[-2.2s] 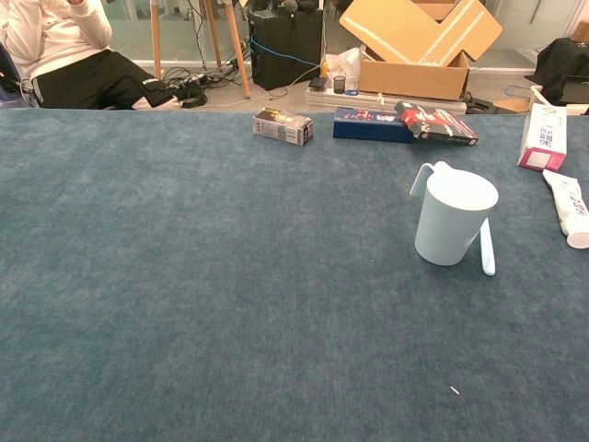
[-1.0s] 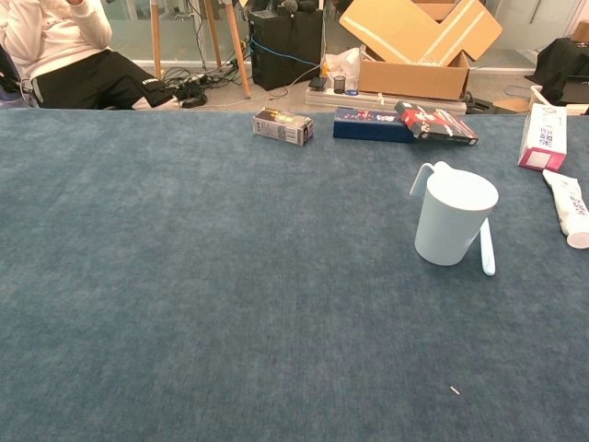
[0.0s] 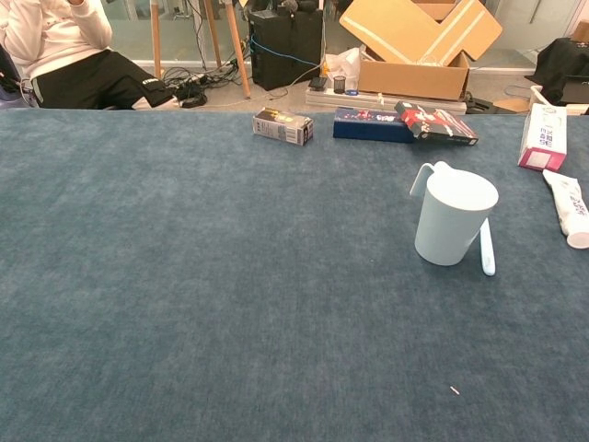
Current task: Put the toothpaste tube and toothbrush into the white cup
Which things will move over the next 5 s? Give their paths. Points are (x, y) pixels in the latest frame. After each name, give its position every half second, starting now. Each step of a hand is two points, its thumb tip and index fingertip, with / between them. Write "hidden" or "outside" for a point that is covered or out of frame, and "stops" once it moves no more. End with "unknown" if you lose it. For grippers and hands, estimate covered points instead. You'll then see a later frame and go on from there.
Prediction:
white floral toothpaste tube: (570, 208) (570, 208) (570, 208) (569, 207) (565, 205) (556, 204) (557, 204) (557, 204) (556, 204) (557, 206) (561, 209)
five-fingered robot hand: outside (587, 213)/(560, 149) (587, 222)/(539, 159) (586, 224)/(521, 162) (573, 224)/(495, 165) (554, 222)/(489, 161) (580, 222)/(536, 171) (569, 226)/(536, 186) (553, 223)/(530, 196) (553, 221)/(537, 199) (554, 222)/(545, 201)

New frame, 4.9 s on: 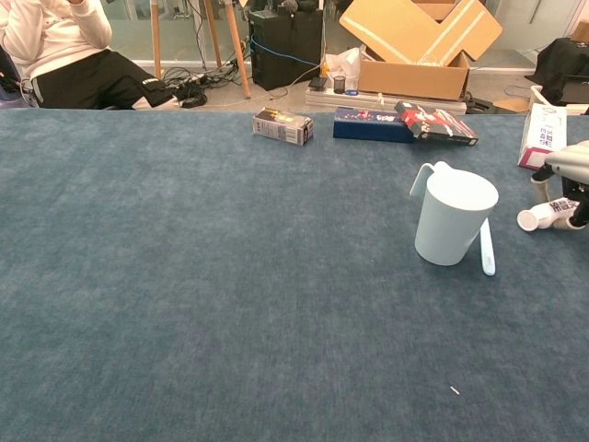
white floral toothpaste tube: (560, 209) (564, 199) (560, 176) (548, 148) (537, 104) (526, 73) (522, 90) (506, 118) (486, 151) (460, 176) (449, 182)
five-fingered robot hand: (554, 223)/(545, 202) (555, 207)/(546, 185) (558, 176)/(552, 150) (563, 142)/(557, 115) (560, 92)/(555, 67) (560, 48)/(555, 24) (550, 68)/(540, 39) (525, 106)/(511, 74) (501, 141)/(488, 108) (467, 170)/(458, 138) (453, 181)/(444, 147)

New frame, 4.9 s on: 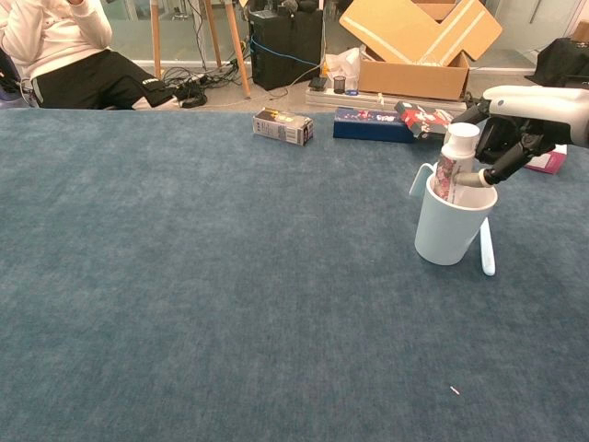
light blue toothbrush: (485, 234) (485, 234) (485, 234) (485, 234) (485, 234) (485, 234) (485, 234) (485, 234) (485, 234) (487, 233) (498, 233)
five-fingered robot hand: (455, 179)/(445, 146) (446, 190)/(437, 152) (450, 185)/(429, 140) (492, 139)/(465, 99) (587, 124)/(552, 95) (564, 144)/(530, 162) (528, 174)/(502, 199) (500, 191)/(483, 216) (492, 194)/(478, 217) (499, 194)/(481, 217) (523, 196)/(499, 221)

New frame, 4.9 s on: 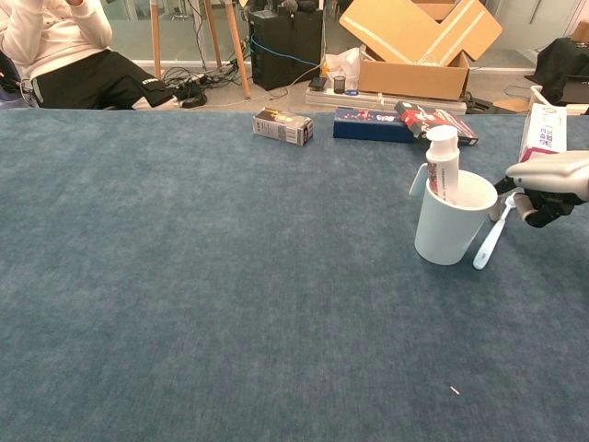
light blue toothbrush: (495, 232) (511, 235) (511, 235) (511, 235) (511, 235) (511, 235) (511, 235) (511, 235) (511, 235) (516, 239) (539, 223)
five-fingered robot hand: (518, 196)/(494, 220) (542, 195)/(518, 223) (526, 173)/(499, 192) (520, 233)/(498, 209) (516, 251)/(498, 225) (505, 253)/(491, 234) (497, 252)/(487, 237) (496, 252)/(488, 239) (494, 251)/(487, 240) (498, 251)/(494, 240) (520, 232)/(517, 219)

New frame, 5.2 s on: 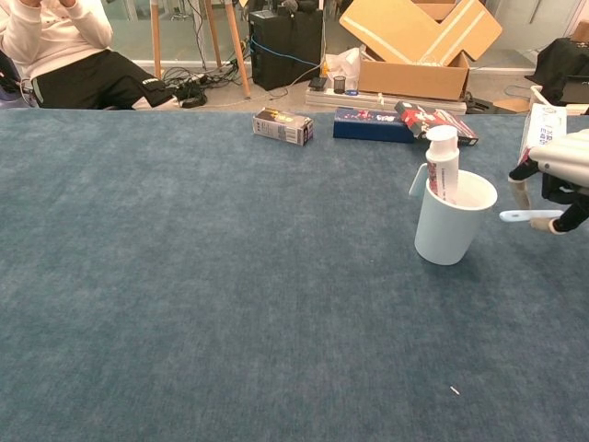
light blue toothbrush: (549, 215) (556, 169) (547, 118) (528, 83) (524, 93) (523, 109) (514, 115) (509, 131) (496, 157) (461, 208) (461, 208)
five-fingered robot hand: (531, 223)/(527, 209) (539, 171)/(535, 155) (539, 115)/(534, 99) (531, 76)/(519, 67) (532, 83)/(515, 76) (535, 96)/(516, 90) (528, 102)/(509, 95) (524, 115)/(507, 109) (522, 133)/(506, 124) (534, 146)/(517, 125) (552, 146)/(534, 121)

